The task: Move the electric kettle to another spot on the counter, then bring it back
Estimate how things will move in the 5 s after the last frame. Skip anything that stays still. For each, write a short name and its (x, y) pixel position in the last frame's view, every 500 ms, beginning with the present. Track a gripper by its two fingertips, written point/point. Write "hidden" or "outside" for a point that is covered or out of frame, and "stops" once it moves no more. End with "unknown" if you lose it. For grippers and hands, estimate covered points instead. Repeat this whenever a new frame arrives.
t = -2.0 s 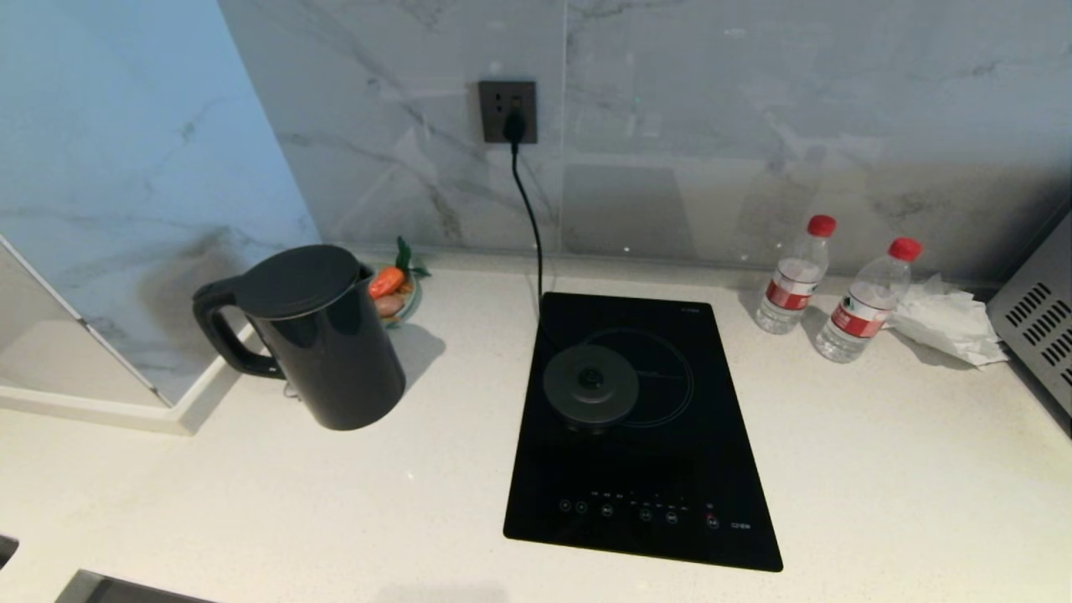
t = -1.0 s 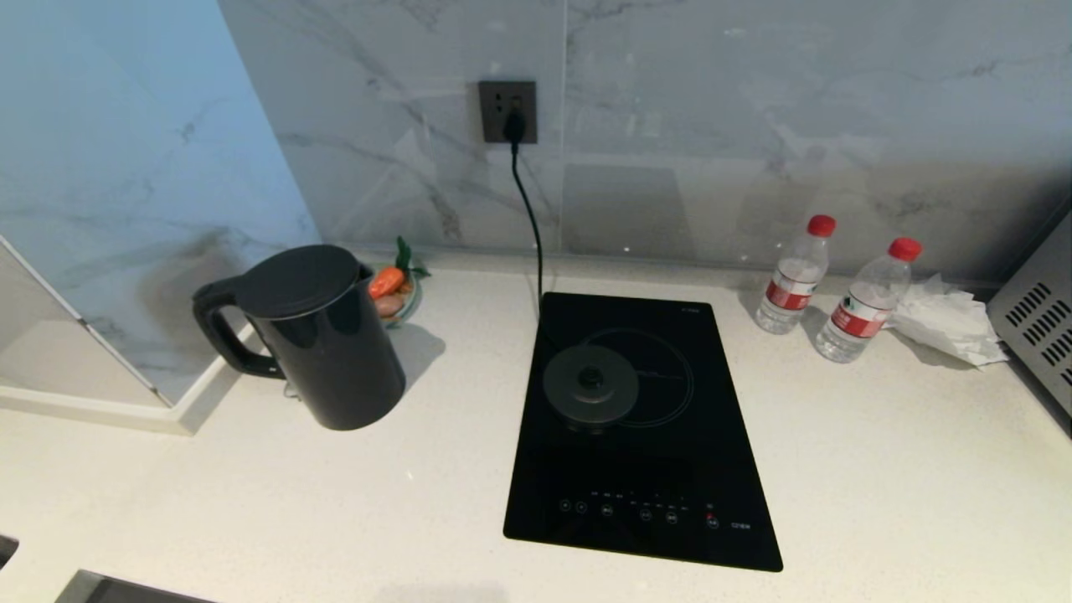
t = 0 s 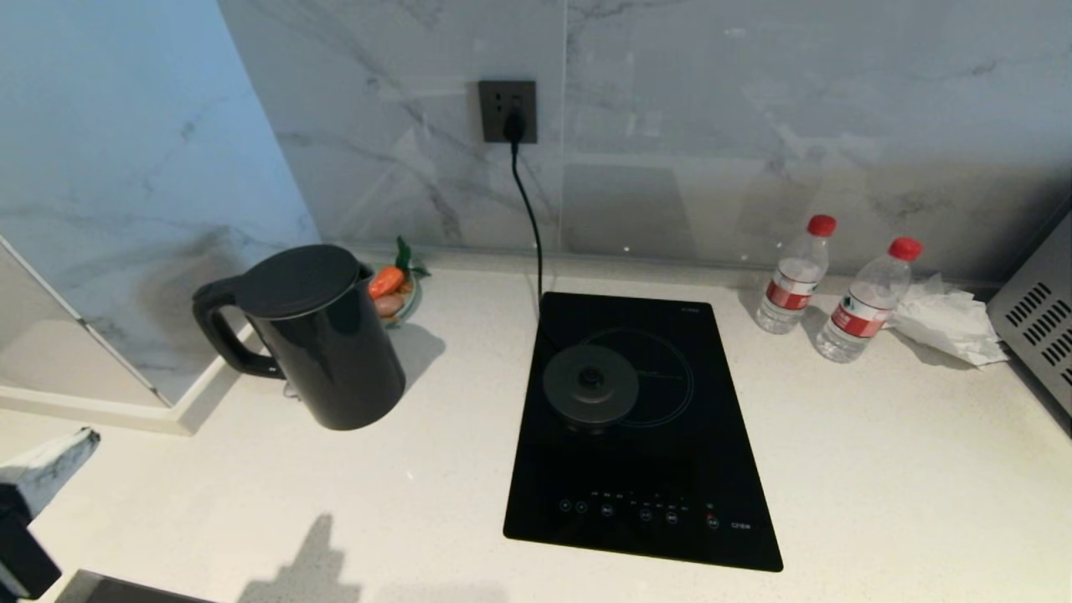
robot's left gripper: (92, 430)/(97, 430) (232, 353)/(236, 353) (242, 352)/(245, 352) (234, 337)/(237, 337) (166, 337)/(222, 336) (150, 347)/(230, 346) (162, 344)/(247, 342) (162, 336)/(249, 334) (165, 335)/(253, 332) (161, 318)/(251, 313) (180, 317)/(267, 314)

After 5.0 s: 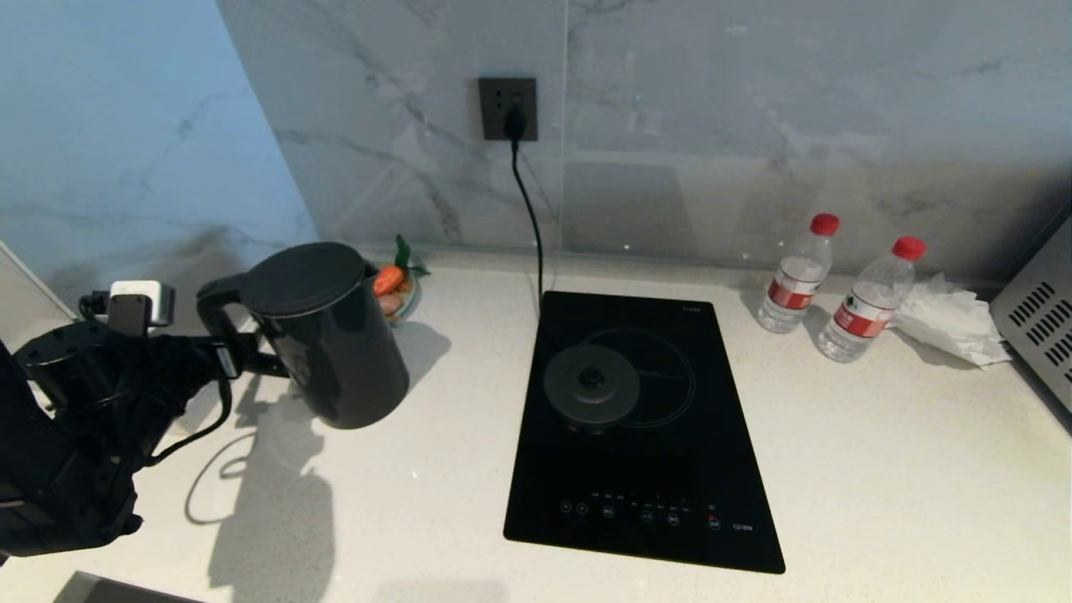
robot's left gripper: (180, 317)/(267, 314) (194, 311)/(280, 308) (202, 326)/(284, 322) (204, 331)/(282, 324) (209, 319)/(285, 312) (210, 300)/(286, 293) (208, 295)/(285, 289) (199, 286)/(277, 279) (224, 284)/(255, 282) (233, 283)/(251, 281) (233, 277)/(251, 275)

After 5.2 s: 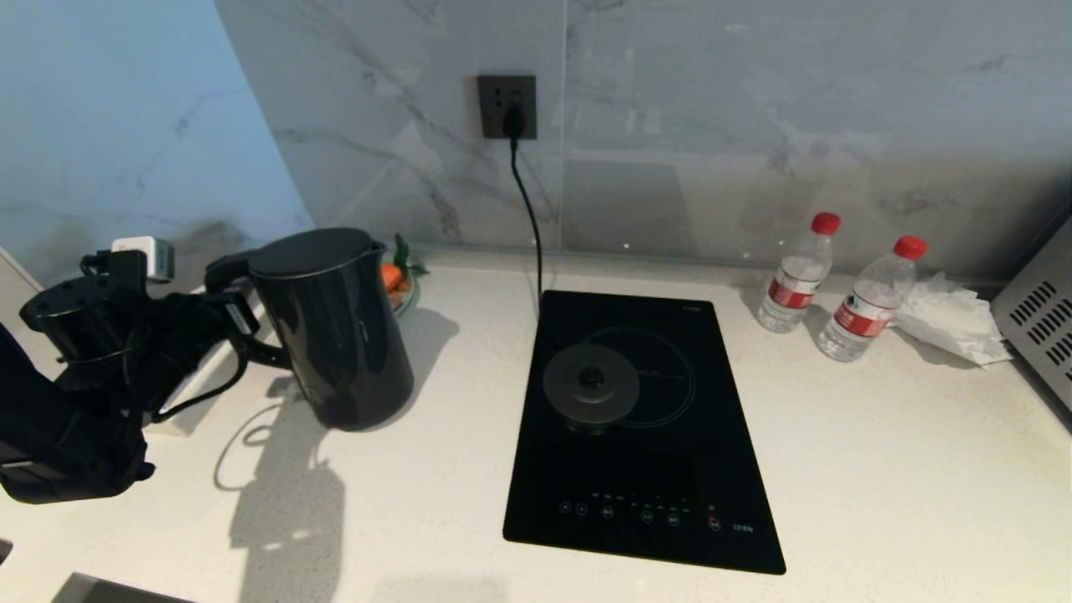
black electric kettle: (327, 325) (329, 321) (347, 312) (369, 301) (394, 295) (423, 296) (453, 298) (491, 303) (530, 312) (549, 308) (572, 301)
robot's left gripper: (230, 274)/(248, 271) (231, 270)/(249, 268) (230, 258)/(248, 255) (251, 242)/(270, 238) (292, 239)/(311, 236) (318, 240)/(336, 236) (351, 241)/(370, 237) (391, 240)/(410, 237) (435, 247)/(454, 244) (451, 246)/(470, 242) (480, 239)/(499, 234)

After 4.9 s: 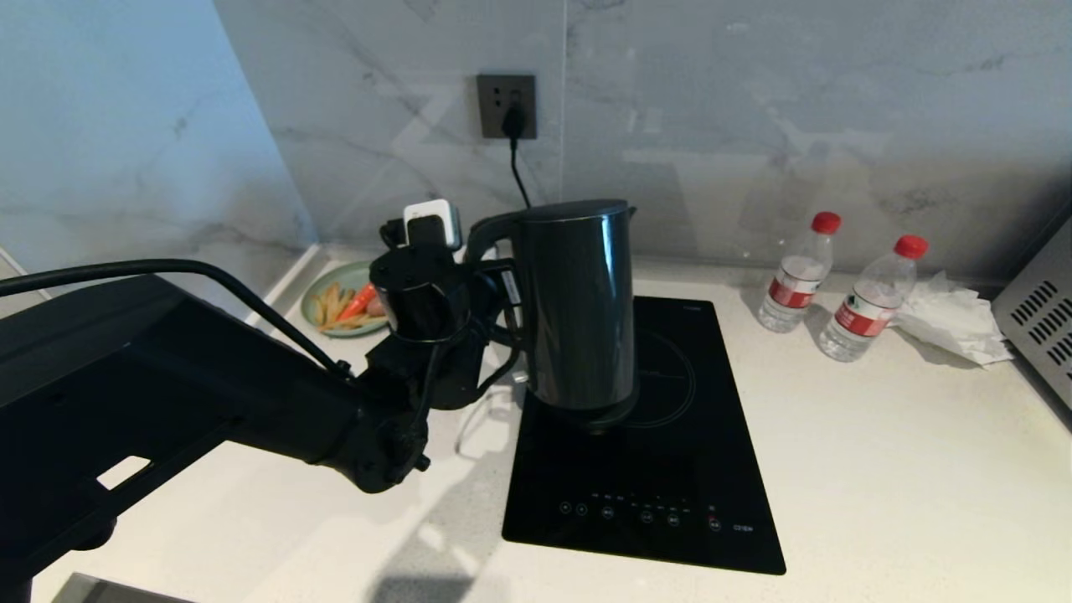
black electric kettle: (568, 301) (583, 299) (587, 299) (577, 300) (581, 304) (586, 307) (595, 315) (596, 321) (604, 319) (597, 315) (588, 315)
robot's left gripper: (472, 241)/(491, 237) (500, 243)/(519, 239) (502, 245)/(521, 240) (486, 250)/(504, 246) (496, 257)/(515, 253) (501, 269)/(520, 266) (501, 277)/(520, 275) (498, 272)/(518, 270) (510, 262)/(530, 261) (510, 263)/(529, 261) (492, 261)/(510, 259)

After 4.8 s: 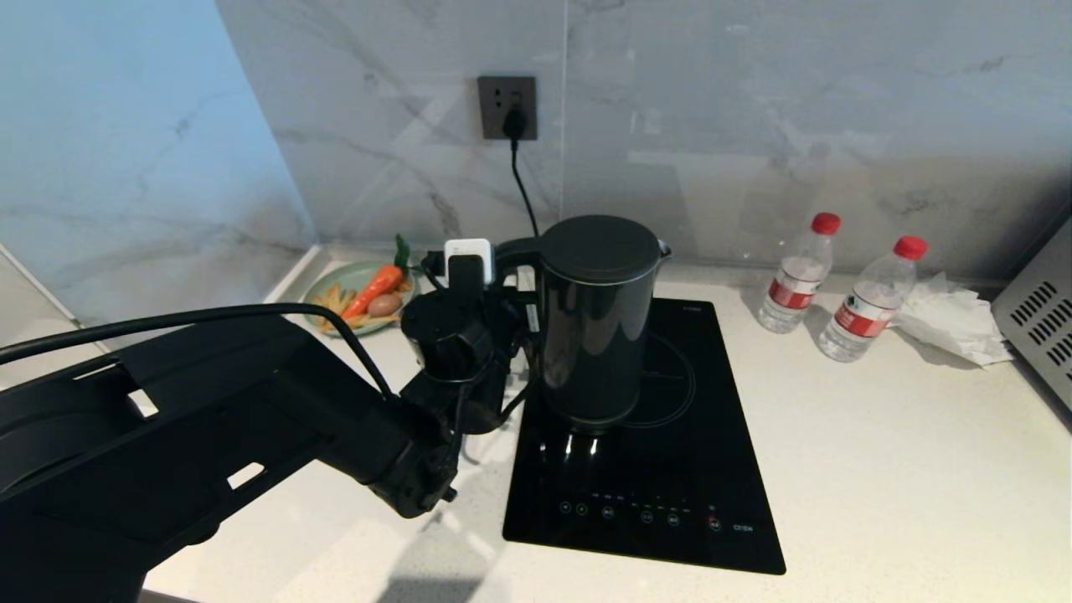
robot's left gripper: (495, 263)/(514, 261) (496, 266)/(514, 265) (495, 285)/(514, 284) (482, 291)/(533, 290) (447, 305)/(517, 305) (433, 319)/(510, 320) (416, 352)/(495, 352) (435, 359)/(483, 360) (456, 369)/(458, 370) (487, 373)/(489, 374) (511, 389)/(513, 390)

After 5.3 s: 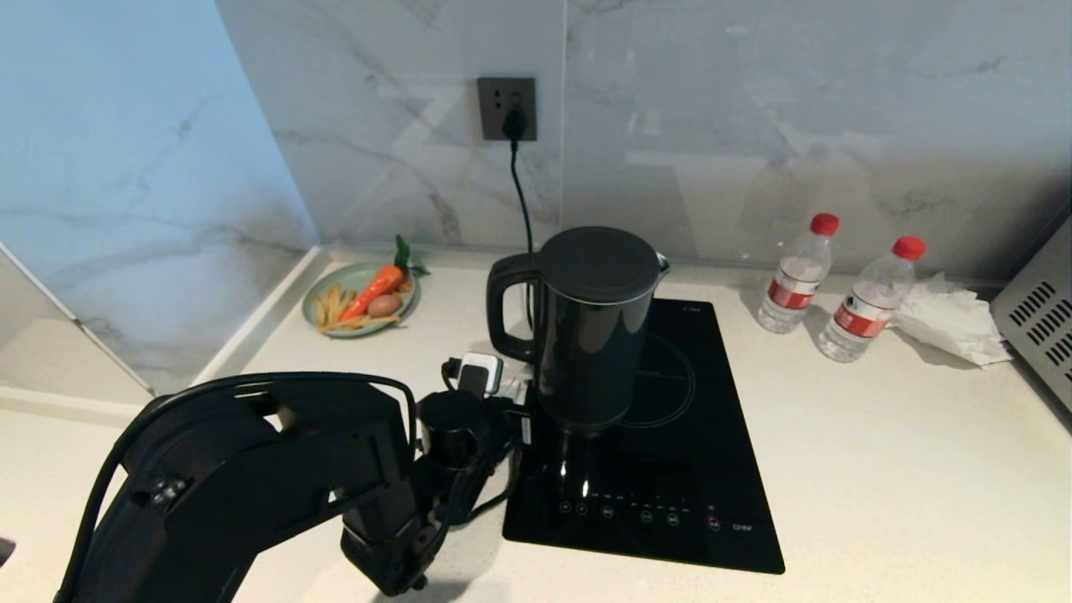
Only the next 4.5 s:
robot's left gripper: (519, 378)/(521, 378) (524, 366)/(526, 366) (521, 377)/(523, 377) (520, 363)/(522, 363) (528, 372)/(531, 373) (535, 385)/(538, 385) (512, 372)/(514, 372) (497, 380)/(499, 380) (465, 413)/(468, 414) (486, 413)/(489, 413)

